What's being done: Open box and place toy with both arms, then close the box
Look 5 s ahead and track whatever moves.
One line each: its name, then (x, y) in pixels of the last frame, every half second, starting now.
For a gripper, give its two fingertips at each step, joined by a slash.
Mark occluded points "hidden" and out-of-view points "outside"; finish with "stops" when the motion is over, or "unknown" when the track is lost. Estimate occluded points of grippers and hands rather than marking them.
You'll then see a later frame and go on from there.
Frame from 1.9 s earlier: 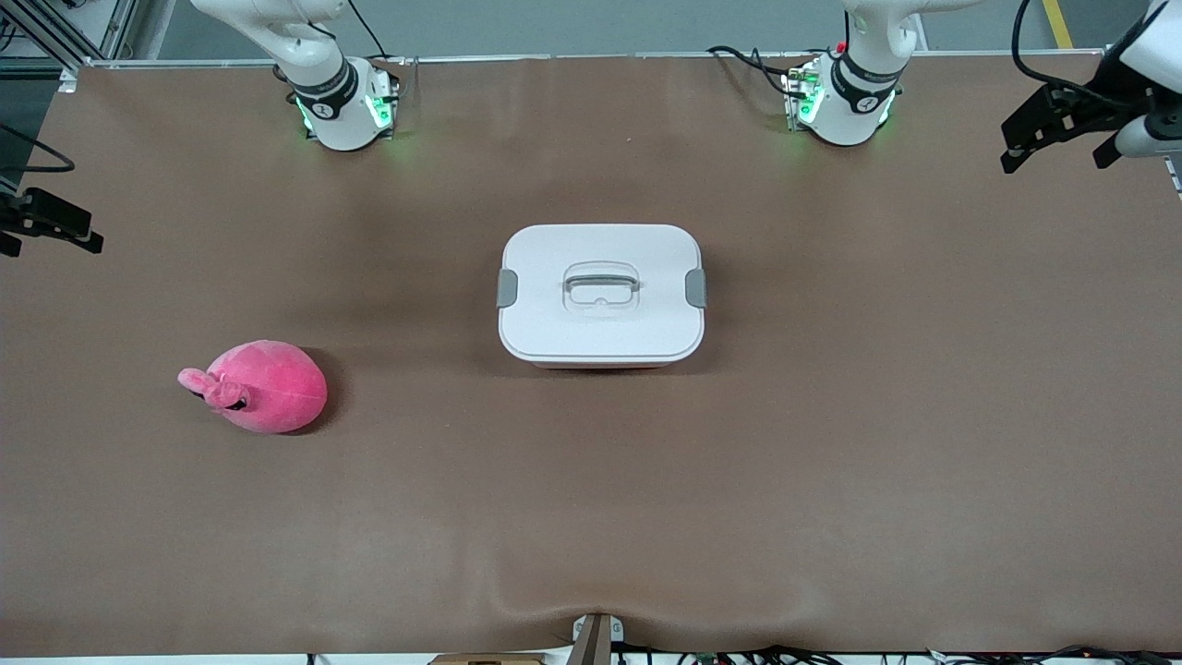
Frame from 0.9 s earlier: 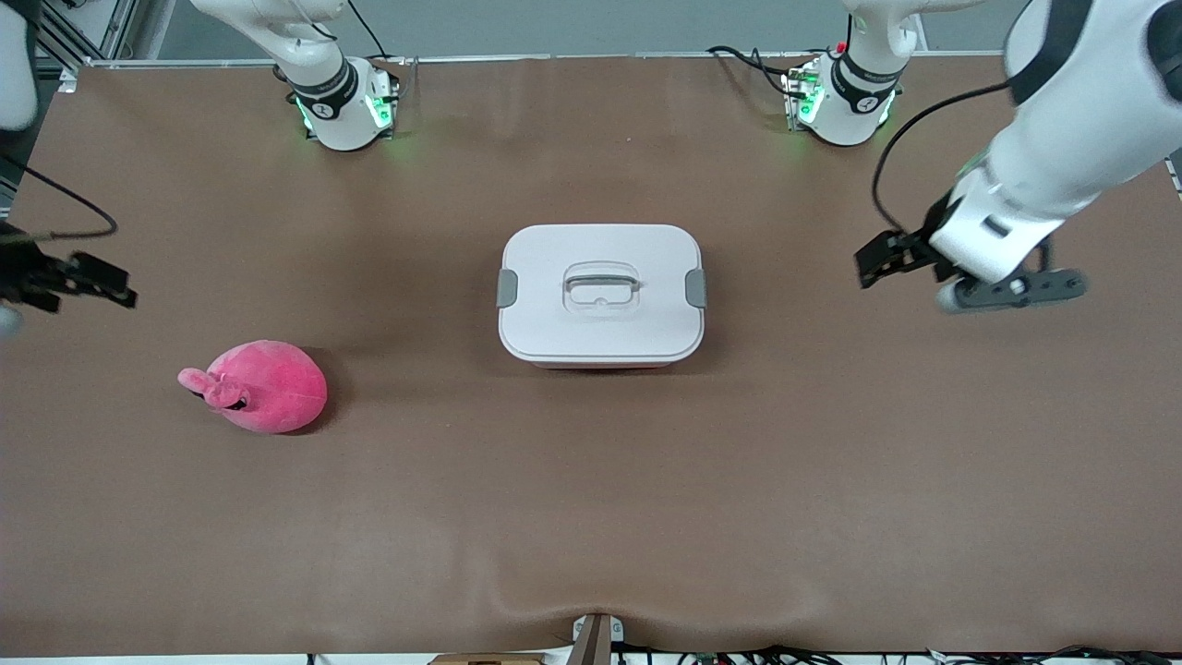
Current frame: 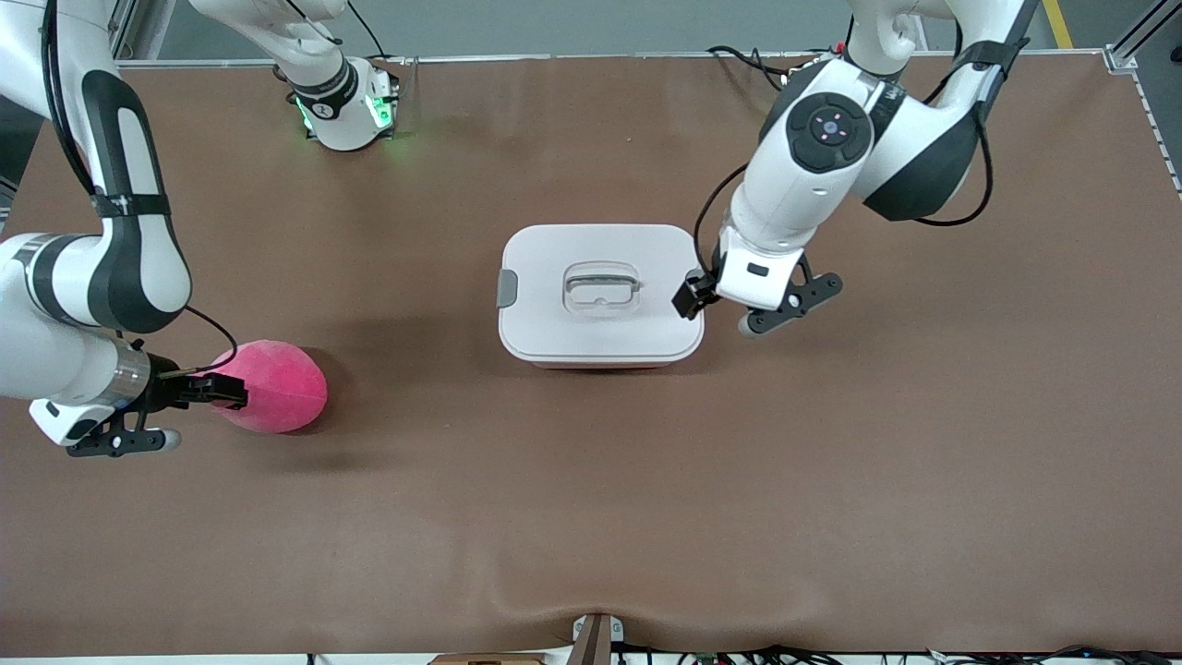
pink plush toy: (260, 386) (260, 386) (265, 389) (256, 401) (243, 380) (248, 379) (258, 376) (293, 368) (355, 347) (423, 323) (492, 299)
white box lid with grey handle: (600, 294) (600, 294) (600, 294) (600, 294) (600, 294) (600, 294) (600, 297) (602, 299) (644, 311) (700, 326) (755, 340)
robot's left gripper: (688, 315)/(740, 288) (669, 317)/(712, 280) (637, 314)/(662, 268) (608, 298)/(620, 251) (596, 301)/(602, 263) (598, 300)/(602, 269) (601, 292)/(602, 284) (603, 291)/(603, 287) (609, 278)/(609, 275) (645, 282)/(646, 278) (751, 328)/(752, 324)
robot's right gripper: (187, 402)/(242, 397) (201, 394)/(238, 391) (221, 391)/(226, 390) (202, 380)/(205, 379) (188, 359)/(191, 357) (193, 357)/(197, 355) (202, 356)/(206, 353) (247, 352)/(251, 349) (264, 313)/(266, 309) (362, 290)/(363, 285) (472, 260)/(472, 256)

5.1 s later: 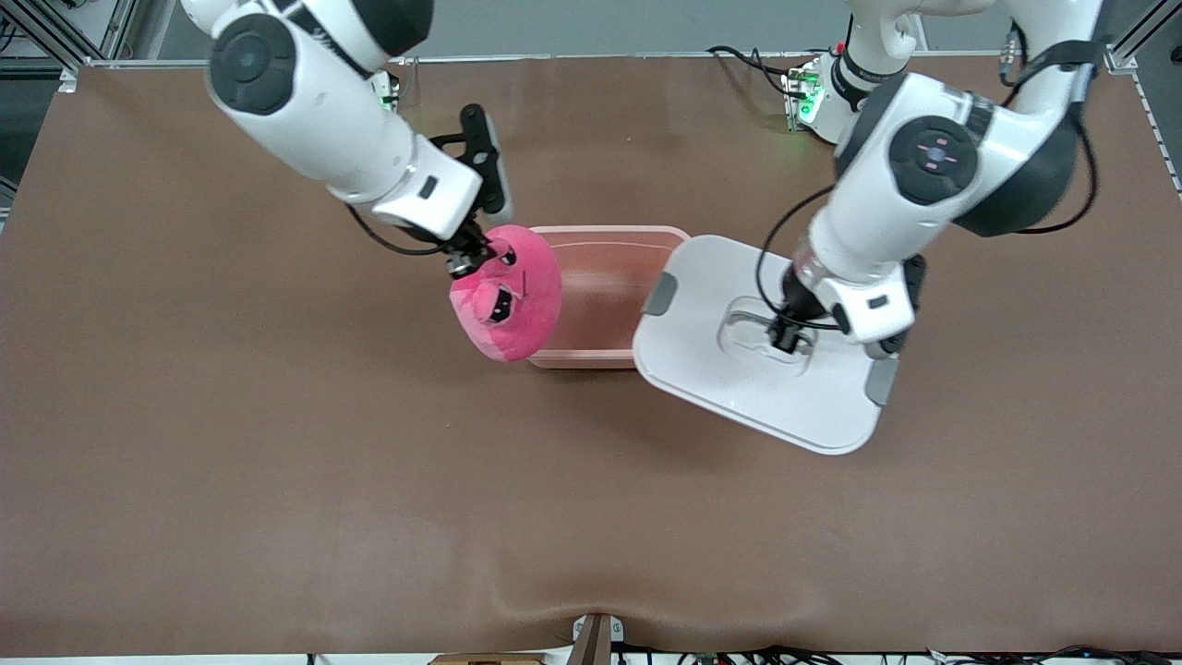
pink plush toy: (506, 294) (553, 269) (546, 276) (531, 284) (536, 290) (560, 292) (619, 299) (619, 299) hidden hidden hidden
white box lid with grey handle: (766, 344) (849, 349) (880, 351) (891, 348) (877, 327) (847, 309) (808, 291) (693, 275) (636, 275) (613, 283) (598, 288)
robot's left gripper: (773, 333)/(775, 329) (867, 342)/(869, 339) (890, 344)/(893, 341) (907, 343)/(911, 340) (889, 324)/(892, 321) (863, 308)/(866, 305) (820, 285)/(823, 282) (682, 265)/(683, 261) (620, 268)/(620, 264) (601, 278)/(602, 274) (597, 279)/(597, 275)
robot's right gripper: (489, 254)/(488, 250) (535, 231)/(533, 227) (533, 234)/(531, 230) (525, 246)/(524, 243) (522, 250)/(520, 247) (525, 264)/(511, 237) (485, 299)/(469, 241) (378, 306)/(394, 241) (212, 284)/(268, 234) (137, 282)/(201, 264) (58, 266)/(130, 266)

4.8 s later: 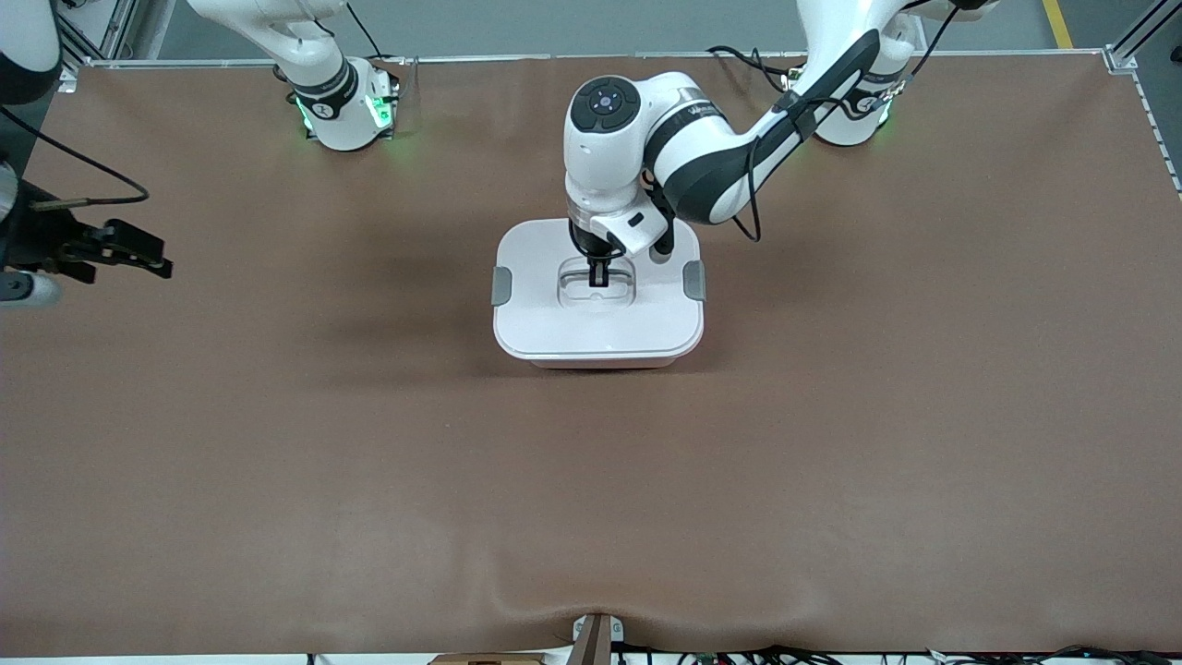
robot's left gripper: (597, 279)/(597, 275) (599, 279)/(599, 276) (600, 279)/(600, 275) (602, 281)/(602, 277) (606, 290)/(606, 275) (638, 316)/(646, 263) (714, 328)/(744, 275) (853, 335)/(910, 296) (983, 304)/(1061, 285) (1066, 268)/(1152, 261) (1057, 227)/(1144, 223)
robot's right gripper: (94, 275)/(165, 271) (46, 253)/(117, 258) (53, 254)/(124, 261) (49, 262)/(119, 269) (53, 265)/(123, 272) (65, 273)/(135, 279) stops

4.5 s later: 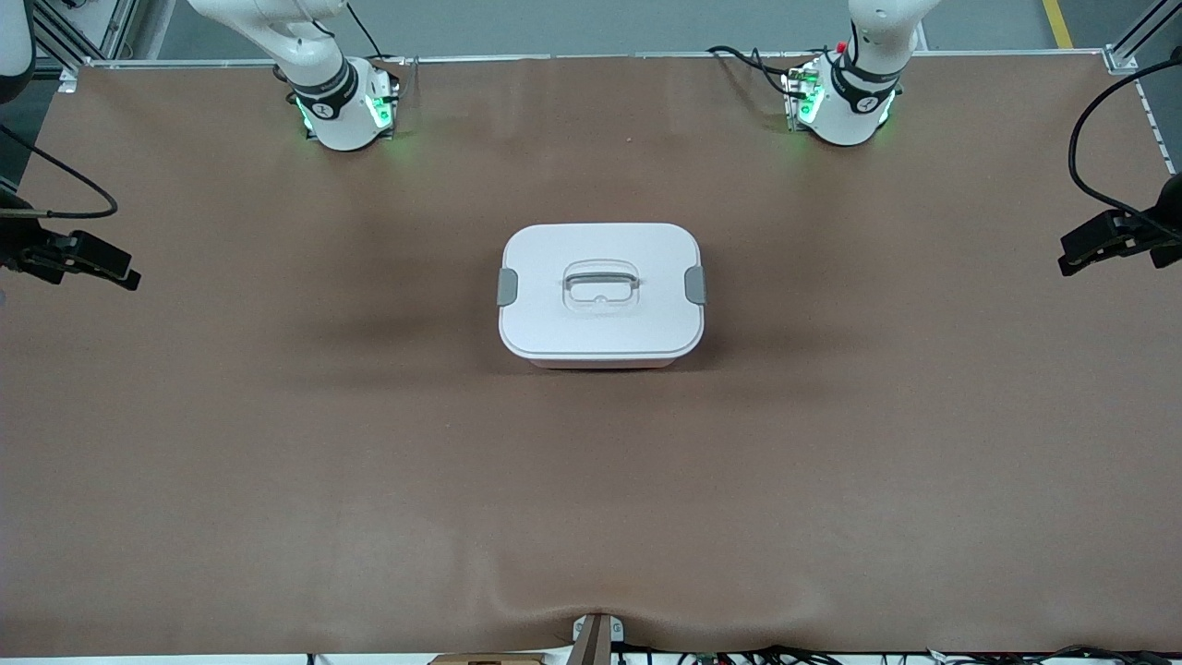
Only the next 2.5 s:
robot's left gripper: (1066, 269)/(1152, 261) (1058, 230)/(1144, 225) (1033, 202)/(1119, 199) (1011, 194)/(1095, 188) stops

